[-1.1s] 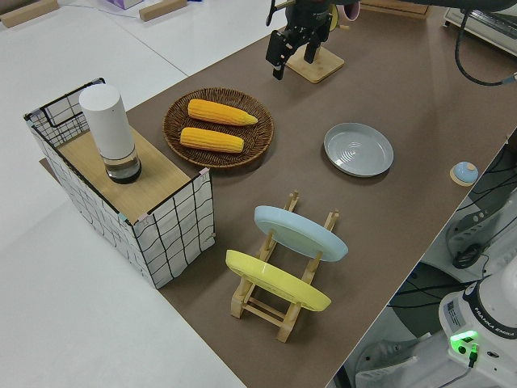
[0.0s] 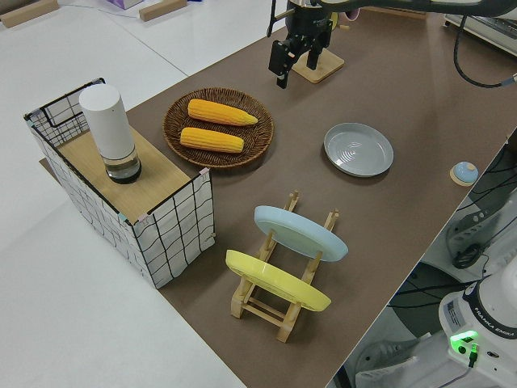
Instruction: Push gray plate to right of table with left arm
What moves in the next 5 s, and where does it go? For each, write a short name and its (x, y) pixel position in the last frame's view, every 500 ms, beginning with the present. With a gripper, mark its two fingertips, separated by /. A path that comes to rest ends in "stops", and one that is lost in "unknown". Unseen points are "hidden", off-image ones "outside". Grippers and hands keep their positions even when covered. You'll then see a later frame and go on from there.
gray plate: (359, 150) (359, 150) (359, 150) (359, 150) (359, 150) (359, 150) (359, 150) (359, 150) (359, 150) (361, 148) (371, 141)
black robot gripper: (282, 86)/(311, 68) (293, 104)/(321, 84) (303, 121)/(331, 101) (313, 138)/(339, 117) (321, 155)/(347, 133) (329, 172)/(355, 149) (332, 172)/(352, 155) (335, 171)/(347, 160) (338, 171)/(343, 166) (340, 169)/(344, 165) (353, 161)/(356, 158)

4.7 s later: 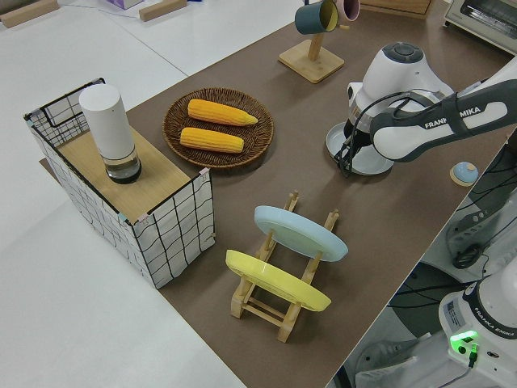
gray plate: (361, 148) (377, 138) (392, 128) (409, 115) (427, 100) (440, 89) (445, 83) stops
black robot gripper: (341, 168)/(344, 165) (359, 158)/(362, 155) (377, 148)/(380, 145) (397, 135)/(400, 131) (418, 119)/(420, 116) (432, 107)/(435, 104) (436, 102)/(440, 97) (429, 102)/(440, 90) (418, 96)/(433, 80) (393, 76)/(409, 60) (361, 68)/(379, 52)

